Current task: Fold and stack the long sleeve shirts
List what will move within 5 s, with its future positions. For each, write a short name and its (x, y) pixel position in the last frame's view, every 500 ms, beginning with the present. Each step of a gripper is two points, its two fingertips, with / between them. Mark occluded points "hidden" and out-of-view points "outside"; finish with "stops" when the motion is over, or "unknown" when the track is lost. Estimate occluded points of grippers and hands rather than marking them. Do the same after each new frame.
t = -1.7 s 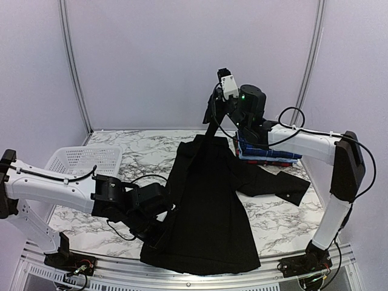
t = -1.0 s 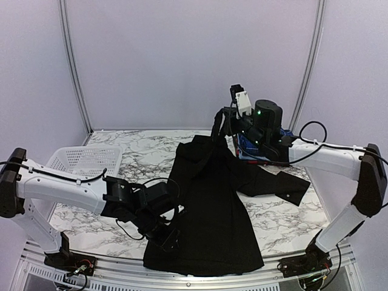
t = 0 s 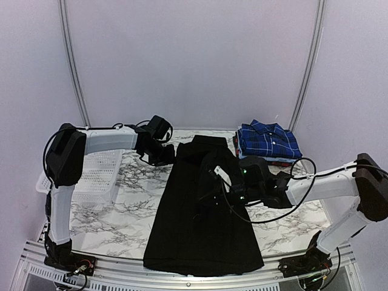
robot's left gripper: (168, 163)/(176, 162) (163, 169)/(171, 168) (149, 200)/(159, 199) (149, 204)/(159, 203) (153, 193)/(164, 193) (163, 171)/(173, 170) (172, 159)/(180, 157) (182, 156)/(188, 154) (188, 165)/(194, 164) stops
robot's right gripper: (199, 202)/(199, 202) (201, 180)/(201, 180) (214, 199)/(224, 195) (187, 146)/(198, 139) (177, 151)/(184, 144) (188, 150)/(188, 150) (195, 153)/(195, 153) (200, 173)/(200, 173) (195, 149)/(203, 149) (195, 149)/(204, 149) (200, 148)/(200, 148)

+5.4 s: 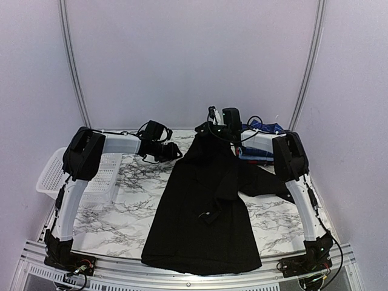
robot's left gripper: (174, 158)/(182, 156) (172, 152)/(178, 150) (173, 155)/(179, 153) (173, 155)/(179, 153) (174, 155)/(180, 154) (175, 156)/(181, 154) (175, 157)/(181, 156) (175, 161)/(181, 160) (176, 165)/(181, 164) (192, 199)/(200, 199) (188, 208)/(197, 208)
robot's right gripper: (196, 130)/(198, 131) (195, 124)/(202, 126) (189, 140)/(200, 138) (197, 140)/(200, 140) (197, 142)/(202, 141) (195, 141)/(195, 141) (197, 134)/(197, 134) (197, 137)/(203, 137) (211, 140)/(220, 139) (239, 175)/(248, 175) (249, 179)/(258, 178)

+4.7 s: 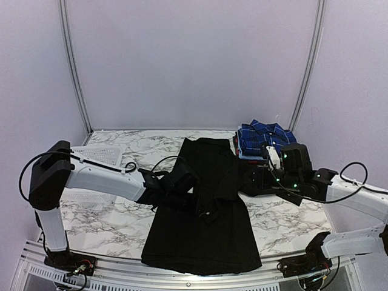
robot's left gripper: (195, 208)/(203, 209) (190, 208)/(199, 209) (198, 211)/(200, 211) (204, 194)/(204, 194) (197, 156)/(197, 156) (149, 205)/(149, 205) (158, 220)/(158, 220) (157, 233)/(157, 233) (154, 247)/(154, 247) (159, 250)/(160, 250) (151, 219)/(165, 215)
robot's right gripper: (244, 176)/(253, 176) (249, 182)/(259, 181) (250, 185)/(259, 183) (249, 184)/(259, 182) (242, 176)/(253, 174) (227, 179)/(237, 178) (219, 182)/(229, 181) (213, 186)/(223, 184) (210, 189)/(220, 186) (211, 188)/(220, 185) (218, 177)/(227, 175)

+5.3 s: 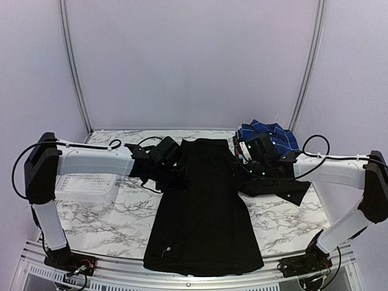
black long sleeve shirt: (210, 210) (209, 208) (195, 205) (192, 205) (192, 205) (192, 205) (191, 204) (189, 205) stops
robot's left gripper: (177, 187)/(189, 185) (181, 177)/(191, 174) (159, 177)/(168, 173) (161, 177)/(172, 174) (162, 168)/(173, 165) (161, 168)/(172, 164) (159, 167)/(170, 163) (157, 164)/(168, 160) (156, 165)/(167, 161) (157, 167)/(168, 163) (157, 169)/(168, 166)
robot's right gripper: (230, 172)/(240, 171) (237, 174)/(247, 173) (242, 172)/(252, 172) (275, 174)/(288, 179) (292, 180)/(302, 187) (289, 179)/(296, 185) (288, 174)/(288, 174) (221, 171)/(222, 171) (219, 180)/(230, 179) (234, 182)/(243, 182) (232, 189)/(238, 189)

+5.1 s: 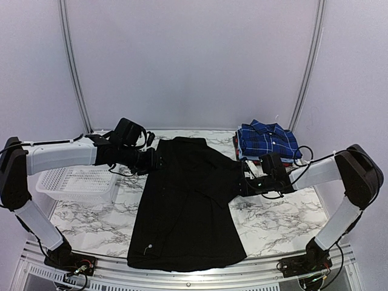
robot's left gripper: (157, 170)/(169, 166) (172, 175)/(184, 176) (186, 185)/(199, 188) (189, 183)/(202, 186) (195, 180)/(195, 180) (200, 139)/(200, 139) (182, 98)/(182, 98) (178, 88)/(178, 88) (173, 88)/(173, 88) (142, 105)/(142, 105) (117, 144)/(117, 144)
robot's right gripper: (232, 189)/(237, 189) (222, 189)/(222, 189) (207, 179)/(207, 179) (196, 171)/(196, 171) (196, 166)/(200, 168) (224, 151)/(236, 153) (238, 171)/(250, 173) (213, 179)/(226, 178) (218, 167)/(218, 167) (224, 172)/(228, 171) (220, 167)/(231, 166)

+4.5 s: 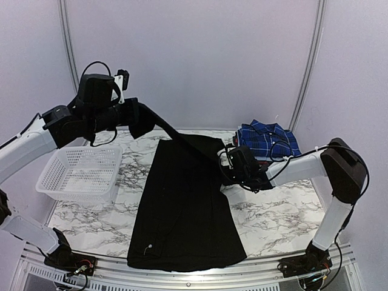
black long sleeve shirt: (184, 202) (182, 207) (182, 208) (182, 208) (182, 207) (184, 204) (184, 202) (184, 200) (185, 199) (184, 199) (179, 195)
robot's left gripper: (140, 108)/(140, 108) (116, 145)/(116, 145) (117, 159)/(117, 159) (119, 159)/(119, 159) (122, 155)/(122, 155) (134, 149)/(134, 149) (144, 116)/(144, 116) (153, 85)/(153, 85) (158, 77)/(158, 77) (158, 76)/(158, 76) (157, 60)/(157, 60)
robot's right gripper: (223, 172)/(229, 172) (219, 166)/(231, 164) (205, 154)/(214, 155) (202, 145)/(211, 147) (206, 147)/(208, 148) (210, 143)/(214, 144) (224, 156)/(233, 157) (227, 211)/(236, 211) (241, 251)/(249, 250) (242, 250)/(244, 250) (212, 242)/(212, 242)

